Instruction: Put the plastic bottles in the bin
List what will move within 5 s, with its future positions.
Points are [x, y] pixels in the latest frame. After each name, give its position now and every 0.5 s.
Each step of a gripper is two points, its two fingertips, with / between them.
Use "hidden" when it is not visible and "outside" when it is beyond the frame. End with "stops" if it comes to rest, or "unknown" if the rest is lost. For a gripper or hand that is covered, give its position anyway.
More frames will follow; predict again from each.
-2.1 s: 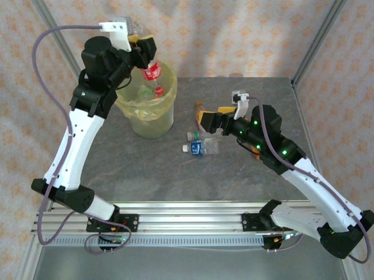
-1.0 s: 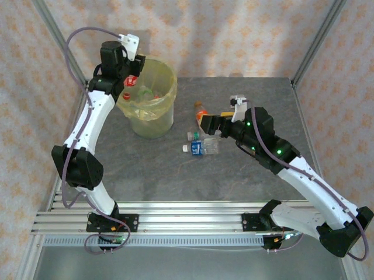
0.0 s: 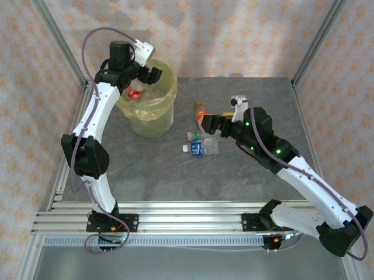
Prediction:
robot's left gripper: [141, 60]/[158, 70] [141, 56]/[155, 59] [142, 59]/[153, 60] [144, 56]/[157, 57] [135, 52]/[155, 51] [137, 51]/[160, 54] [179, 99]/[195, 118] [201, 125]/[210, 143] [206, 133]/[214, 150] [206, 137]/[214, 153] [206, 141]/[213, 156]
robot's right gripper: [204, 116]/[223, 115] [219, 113]/[241, 117] [229, 114]/[251, 121] [232, 113]/[254, 121] [236, 116]/[257, 126] [243, 117]/[265, 130] [261, 123]/[280, 139] [260, 125]/[279, 141] stops

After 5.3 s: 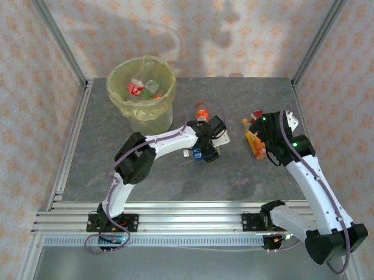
clear bottle with blue label: [202, 152] [203, 155] [204, 158] [204, 159] [204, 139] [169, 89] [148, 80] [131, 82] [137, 94] hidden hidden
robot's left gripper: [207, 143]/[213, 156] [208, 147]/[213, 159] [207, 148]/[213, 162] [208, 152]/[212, 161] [212, 130]/[217, 140] [168, 67]/[180, 73] [122, 53]/[134, 51] [124, 76]/[135, 72] [118, 82]/[135, 75] [106, 78]/[128, 70] [153, 81]/[177, 85]
robot's right gripper: [259, 126]/[278, 142] [259, 126]/[277, 141] [258, 126]/[277, 141] [258, 126]/[277, 141] [260, 125]/[278, 141] [259, 125]/[277, 141] [257, 124]/[276, 139] [254, 125]/[273, 139] [253, 125]/[272, 139] [249, 125]/[268, 139] [253, 127]/[271, 142]

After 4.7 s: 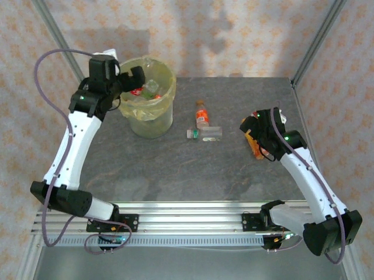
clear bottle with green neck band: [205, 134] [205, 134] [205, 134] [205, 134] [205, 134] [205, 134] [205, 137] [207, 132] [211, 121] [208, 103] [173, 73]
small bottle with red-orange label: [202, 115] [202, 115] [202, 115] hidden [201, 115] [201, 114] [199, 113] hidden hidden [197, 110] [195, 108]
robot's left gripper: [114, 78]/[138, 72] [178, 87]/[199, 99] [210, 111]/[220, 129] [215, 120]/[221, 139] [213, 122]/[219, 140] [211, 125]/[216, 143] [210, 130]/[215, 143] [211, 132]/[215, 142] [215, 117]/[221, 127] [210, 91]/[219, 102] [172, 59]/[184, 67]
robot's right gripper: [248, 125]/[266, 139] [261, 127]/[280, 143] [270, 130]/[288, 147] [270, 129]/[288, 147] [270, 129]/[288, 147] [269, 129]/[288, 147] [269, 129]/[288, 146] [269, 129]/[288, 146] [269, 128]/[287, 145] [268, 127]/[286, 144] [262, 125]/[280, 141]

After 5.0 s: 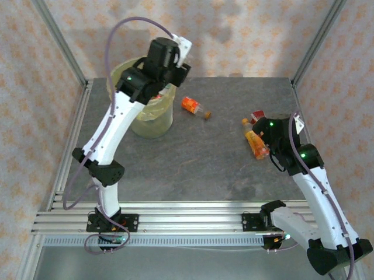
clear bottle with green neck band: [173, 73] [136, 58] [127, 68] [129, 82] [129, 84] stops
small bottle with red-orange label: [195, 108] [196, 108] [197, 107] [199, 106] [199, 106] [199, 106] [199, 106] [199, 106] [197, 107] [199, 100] [202, 89]
robot's left gripper: [171, 59]/[184, 66] [120, 46]/[134, 47] [118, 61]/[130, 59] [116, 73]/[131, 71] [106, 73]/[128, 69] [102, 82]/[126, 76] [101, 89]/[124, 81] [101, 88]/[124, 81] [101, 88]/[124, 81] [102, 89]/[125, 81] [143, 86]/[163, 82]
robot's right gripper: [262, 125]/[280, 141] [259, 124]/[277, 140] [257, 123]/[275, 139] [242, 125]/[261, 137] [220, 115]/[240, 124] [203, 109]/[223, 114] [196, 115]/[214, 116] [196, 119]/[211, 119] [197, 119]/[205, 119] [199, 121]/[205, 121] [204, 106]/[210, 106]

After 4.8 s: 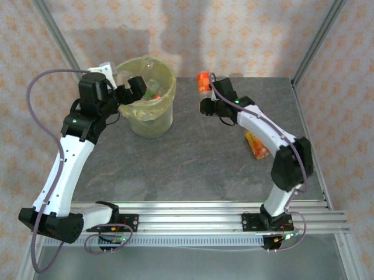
small bottle with red-orange label: [205, 90] [197, 87] [190, 81] [184, 75] [177, 69] [156, 51] [160, 60] [160, 67] [157, 77] [153, 94] [153, 98]
robot's left gripper: [119, 87]/[140, 80] [172, 87]/[191, 86] [181, 77]/[199, 77] [185, 75]/[194, 75] [170, 55]/[181, 56] [140, 31]/[152, 32] [154, 48]/[165, 52] [152, 52]/[163, 55] [148, 63]/[165, 69] [136, 45]/[158, 46] [139, 55]/[159, 53]
robot's right gripper: [203, 107]/[209, 108] [195, 108]/[201, 108] [188, 110]/[194, 109] [187, 109]/[194, 108] [188, 108]/[208, 106] [200, 108]/[220, 108] [201, 107]/[222, 107] [201, 108]/[222, 108] [201, 109]/[222, 109] [200, 109]/[221, 109] [210, 108]/[233, 111]

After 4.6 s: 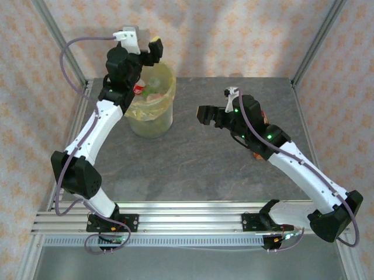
juice bottle with yellow-orange label: [255, 140] [255, 140] [255, 140] [255, 140] [254, 140] [251, 138] [243, 136] [230, 127] [209, 115] [190, 110] [183, 110]
robot's left gripper: [135, 38]/[156, 38] [138, 60]/[159, 58] [118, 66]/[142, 61] [103, 87]/[126, 78] [104, 90]/[126, 80] [105, 90]/[127, 80] [106, 90]/[128, 80] [106, 90]/[128, 80] [118, 89]/[139, 80] [156, 81]/[174, 78] [168, 82]/[181, 82]
robot's right gripper: [201, 109]/[222, 109] [217, 105]/[240, 109] [254, 122]/[276, 132] [248, 137]/[270, 142] [247, 142]/[266, 144] [244, 143]/[261, 143] [236, 145]/[250, 145] [229, 143]/[239, 142] [205, 123]/[214, 121] [184, 127]/[191, 122] [179, 127]/[185, 122]

